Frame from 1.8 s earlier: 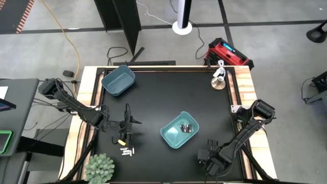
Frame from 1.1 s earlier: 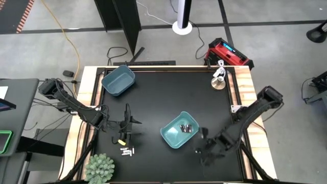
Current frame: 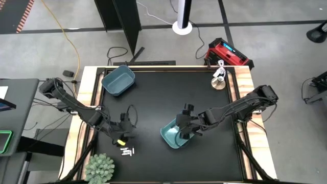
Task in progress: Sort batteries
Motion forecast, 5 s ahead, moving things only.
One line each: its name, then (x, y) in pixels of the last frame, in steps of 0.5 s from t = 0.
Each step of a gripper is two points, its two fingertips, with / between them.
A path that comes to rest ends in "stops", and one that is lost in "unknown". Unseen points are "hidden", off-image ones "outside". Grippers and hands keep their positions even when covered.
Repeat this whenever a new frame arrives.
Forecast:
left gripper: (130, 140)/(133, 131) (126, 153)/(134, 145) (127, 153)/(135, 146) (128, 153)/(136, 147) (129, 153)/(136, 148) stops

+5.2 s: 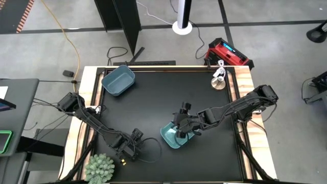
left gripper: (131, 152)/(136, 149) (131, 152)/(136, 149) (131, 152)/(136, 149) (131, 152)/(136, 149) (132, 152)/(135, 150) (132, 152)/(134, 150) (132, 149)/(134, 148) (130, 130)/(132, 128) (129, 110)/(130, 108) (127, 92)/(128, 89) (127, 82)/(129, 79)

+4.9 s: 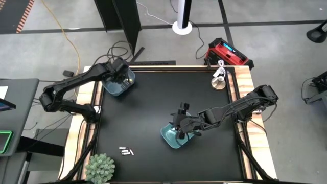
silver battery: (123, 148) (123, 148) (123, 148) hidden hidden hidden hidden hidden hidden (124, 137) (124, 133)
silver battery: (125, 151) (125, 151) (125, 151) hidden hidden hidden hidden (124, 148) (124, 147) stops
silver battery: (126, 154) (126, 154) (126, 154) hidden hidden hidden hidden (126, 151) (125, 149) stops
left gripper: (127, 82)/(129, 79) (125, 83)/(128, 78) (123, 108)/(126, 103) (126, 138)/(131, 133) (128, 152)/(134, 148) (129, 153)/(134, 150) (129, 153)/(134, 150) (131, 149)/(134, 147) (134, 145)/(136, 143) (136, 139)/(139, 136) (135, 106)/(137, 103)

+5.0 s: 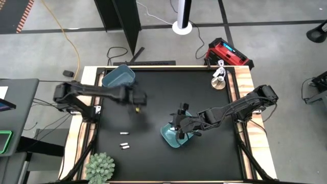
silver battery: (124, 133) (125, 129) (125, 125) (126, 121) hidden hidden hidden hidden hidden hidden hidden
left gripper: (135, 106)/(137, 103) (127, 85)/(128, 83) (126, 97)/(128, 94) (126, 109)/(128, 104) (126, 115)/(128, 110) (128, 116)/(129, 112) (130, 111)/(131, 108) (132, 104)/(133, 102) (130, 100)/(131, 97) (127, 96)/(129, 91) (124, 108)/(127, 103)

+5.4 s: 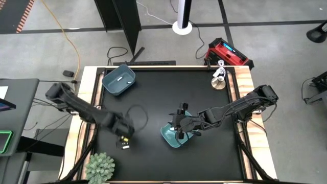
silver battery: (124, 144) hidden hidden hidden hidden hidden hidden hidden hidden hidden (125, 85)
left gripper: (123, 136)/(126, 131) (123, 140)/(126, 135) (123, 145)/(126, 140) (123, 146)/(125, 141) (123, 145)/(125, 142) (128, 139)/(129, 137) (137, 116)/(138, 114) (130, 84)/(131, 81) (124, 85)/(127, 80) (124, 90)/(127, 86) (123, 124)/(127, 119)

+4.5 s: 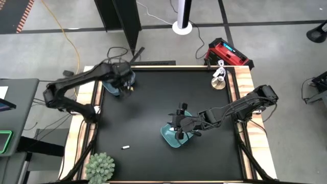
silver battery: (125, 147) (125, 147) hidden hidden hidden hidden hidden hidden (128, 79) hidden (128, 79)
left gripper: (124, 90)/(127, 86) (123, 124)/(127, 119) (124, 144)/(127, 139) (124, 149)/(127, 144) (125, 149)/(127, 145) (126, 126)/(127, 123) (127, 97)/(128, 94) (126, 80)/(128, 77) (126, 81)/(129, 77) (134, 87)/(135, 82) (134, 104)/(134, 99)
right gripper: (167, 123)/(168, 114) (167, 123)/(168, 114) (167, 123)/(168, 114) (167, 123)/(168, 114) (167, 123)/(168, 114) (167, 123)/(168, 114) (167, 123)/(168, 114) (167, 123)/(168, 114) (167, 123)/(168, 114) (165, 132)/(165, 123) (186, 125)/(187, 117)

